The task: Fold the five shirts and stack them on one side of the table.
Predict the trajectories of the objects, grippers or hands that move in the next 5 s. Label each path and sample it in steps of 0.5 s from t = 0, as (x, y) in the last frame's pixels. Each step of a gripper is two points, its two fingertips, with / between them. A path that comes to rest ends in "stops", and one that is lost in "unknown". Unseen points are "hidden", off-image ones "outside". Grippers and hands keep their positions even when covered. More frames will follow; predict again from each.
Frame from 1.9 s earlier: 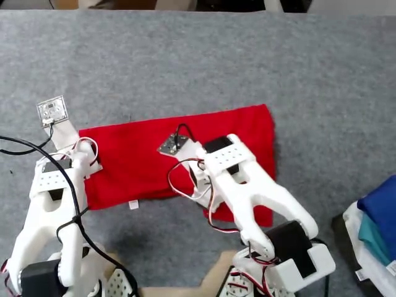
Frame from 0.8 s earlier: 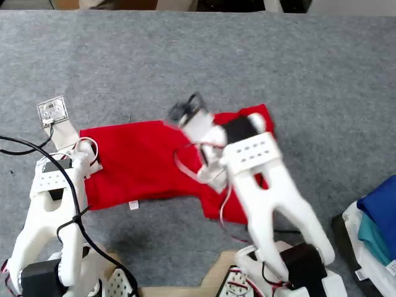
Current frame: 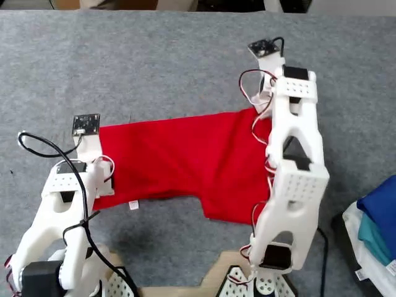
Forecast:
left gripper: (103, 182)/(98, 183) (103, 183)/(98, 183) (103, 182)/(98, 182) (104, 176)/(98, 180) (103, 171)/(95, 178) (103, 156)/(94, 165) (104, 136)/(95, 144) stops
right gripper: (262, 114)/(272, 110) (270, 111)/(279, 107) (285, 106)/(293, 102) (283, 133)/(291, 127) (261, 185)/(268, 173) (243, 220)/(248, 203) (236, 222)/(239, 206) (232, 222)/(234, 206) (231, 221)/(233, 206) (230, 221)/(232, 211) (230, 218)/(231, 213)

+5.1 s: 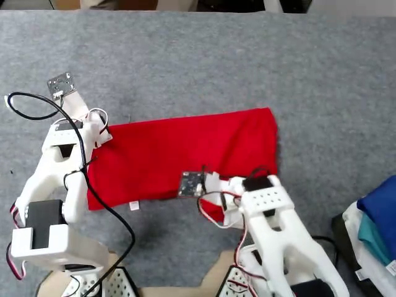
red shirt: (186, 160) (185, 158) (179, 152) (184, 158) (185, 160) (185, 160) (185, 160) (185, 163) (184, 162) (179, 157) (175, 154)
right gripper: (231, 217)/(231, 212) (233, 180)/(233, 175) (227, 136)/(227, 131) (235, 144)/(236, 130) (232, 196)/(233, 179) (228, 224)/(228, 206) (226, 223)/(226, 207) (225, 223)/(225, 214) (228, 198)/(228, 193) (226, 155)/(226, 150) (222, 130)/(222, 125)

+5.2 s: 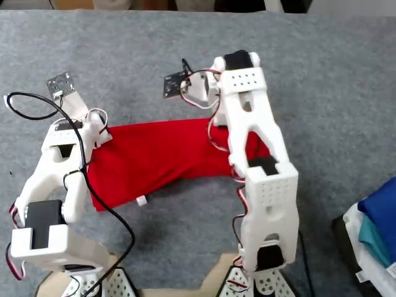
red shirt: (175, 153) (175, 153) (176, 155) (176, 157) (176, 157) (176, 157) (176, 157) (176, 157) (175, 157) (145, 164) (148, 162)
left gripper: (104, 134)/(95, 142) (104, 135)/(95, 143) (104, 135)/(95, 143) (104, 134)/(94, 142) (81, 151)/(64, 159) (86, 171)/(66, 178) (89, 162)/(67, 168) (96, 161)/(75, 167) (93, 162)/(84, 166) (60, 167)/(55, 170) (83, 152)/(79, 154)
right gripper: (222, 125)/(222, 120) (219, 142)/(219, 137) (212, 158)/(213, 151) (214, 143)/(216, 131) (244, 128)/(248, 115) (255, 133)/(260, 120) (256, 138)/(262, 125) (256, 140)/(261, 126) (256, 140)/(261, 126) (272, 141)/(279, 128) (289, 148)/(298, 140)

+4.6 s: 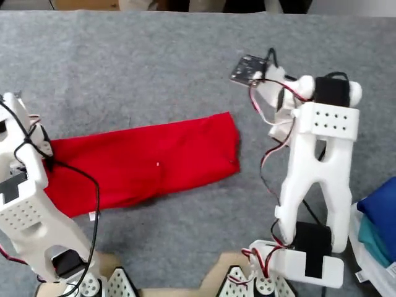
red shirt: (137, 166) (151, 161) (165, 156) (180, 154) (187, 153) (189, 153) stops
left gripper: (51, 168)/(47, 171) (91, 148)/(87, 149) (131, 127)/(126, 128) (176, 128)/(171, 128) (201, 128)/(196, 128) (219, 129)/(214, 129) (225, 121)/(217, 121) (213, 101)/(197, 103) (160, 105)/(144, 106) (107, 119)/(93, 120) (95, 118)/(82, 121)
right gripper: (277, 141)/(283, 128) (292, 150)/(302, 143) (308, 160)/(321, 158) (313, 158)/(326, 157) (314, 158)/(327, 158) (314, 158)/(327, 158) (312, 158)/(325, 158) (308, 158)/(321, 157) (288, 136)/(300, 131) (225, 113)/(236, 106) (195, 114)/(208, 107)

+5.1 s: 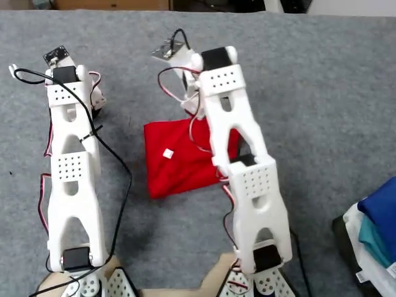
left gripper: (95, 118)/(82, 120) (95, 118)/(82, 120) (95, 118)/(82, 120) (95, 118)/(82, 120) (98, 118)/(85, 120) (98, 118)/(85, 120) (98, 118)/(85, 120) (98, 118)/(85, 120) (102, 117)/(89, 119) (129, 107)/(116, 108) (140, 132)/(132, 130)
right gripper: (191, 116)/(204, 108) (194, 126)/(200, 123) (217, 144)/(223, 140) (231, 153)/(238, 147) (209, 137)/(220, 129) (196, 129)/(203, 125) (209, 152)/(213, 147) (230, 165)/(235, 161) (243, 171)/(251, 166) (237, 147)/(248, 141) (234, 132)/(245, 124)

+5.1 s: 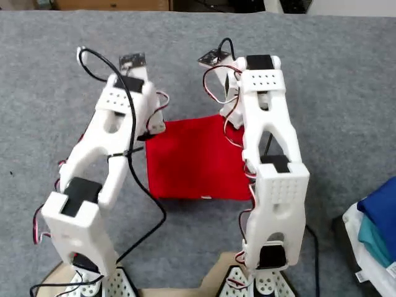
red shirt: (197, 158) (196, 157) (196, 157) (196, 157) (194, 155) (192, 153) (191, 154) (191, 154) (194, 153) (195, 153) (198, 149)
left gripper: (142, 139)/(134, 136) (144, 135)/(136, 134) (146, 129)/(138, 129) (148, 123)/(140, 123) (148, 126)/(140, 127) (147, 129)/(139, 130) (144, 123)/(131, 126) (148, 149)/(128, 154) (155, 140)/(137, 149) (159, 138)/(145, 146) (157, 134)/(151, 137)
right gripper: (234, 129)/(245, 122) (231, 128)/(242, 121) (232, 127)/(244, 120) (235, 126)/(246, 119) (232, 140)/(244, 131) (230, 153)/(243, 144) (238, 146)/(251, 137) (223, 157)/(239, 148) (224, 161)/(239, 152) (227, 159)/(237, 153) (231, 152)/(237, 148)

